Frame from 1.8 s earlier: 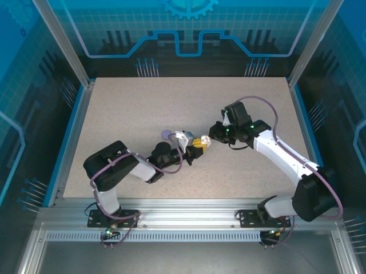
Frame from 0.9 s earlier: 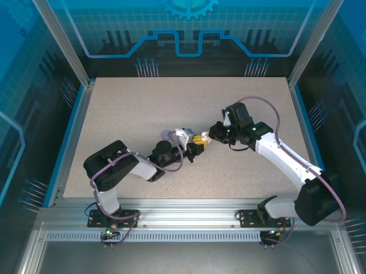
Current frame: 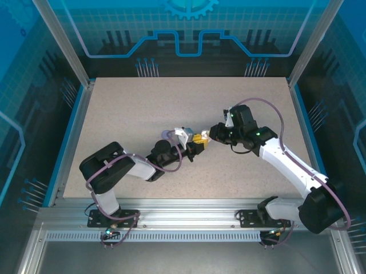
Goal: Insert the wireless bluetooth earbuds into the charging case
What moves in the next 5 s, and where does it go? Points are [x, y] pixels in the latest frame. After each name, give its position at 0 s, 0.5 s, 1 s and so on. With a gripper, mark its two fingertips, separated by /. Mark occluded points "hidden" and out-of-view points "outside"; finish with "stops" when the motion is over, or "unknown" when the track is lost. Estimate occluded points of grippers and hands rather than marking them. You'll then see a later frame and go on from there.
white round charging case: [205, 135] [205, 133] [205, 132] stops
robot's left gripper: [205, 138]/[206, 140] [204, 136]/[206, 138] [204, 135]/[206, 137] [204, 134]/[206, 137] [204, 134]/[206, 137] [204, 134]/[206, 136] stops
robot's right gripper: [210, 134]/[212, 135] [209, 133]/[212, 133] [209, 131]/[212, 132] [209, 131]/[212, 131] [209, 131]/[212, 131] [209, 130]/[213, 131] [212, 128]/[217, 129] [219, 126]/[227, 124] [213, 138]/[221, 127] [211, 147]/[217, 130] [208, 139]/[212, 124]

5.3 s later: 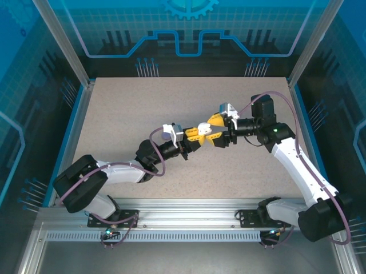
white round charging case: [204, 130] [204, 133] [204, 133] [204, 134] [203, 133] [201, 132] [198, 135] [198, 135] [199, 134] stops
robot's left gripper: [203, 132]/[204, 135] [202, 133]/[204, 136] [202, 133]/[204, 137] [202, 134]/[204, 137] [199, 127]/[206, 142] [180, 130]/[192, 144] [152, 132]/[169, 138] [145, 137]/[162, 141] [145, 138]/[162, 142] [141, 137]/[159, 139] [120, 127]/[141, 124]
robot's right gripper: [207, 138]/[208, 124] [211, 139]/[211, 130] [210, 138]/[210, 129] [209, 134]/[209, 131] [209, 134]/[209, 132] [207, 131]/[207, 129] [201, 133]/[202, 133] [200, 134]/[201, 134] [200, 133]/[201, 133] [202, 132]/[209, 132] [218, 117]/[235, 115]

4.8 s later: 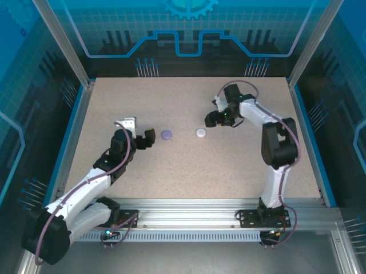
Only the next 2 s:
robot's left gripper: [130, 130]/[150, 129] [111, 131]/[132, 127] [115, 133]/[134, 131] [114, 130]/[133, 128] [114, 130]/[134, 128]
robot's right gripper: [207, 125]/[218, 125] [234, 130]/[253, 128] [235, 128]/[254, 124] [234, 131]/[253, 127] [234, 131]/[253, 127]

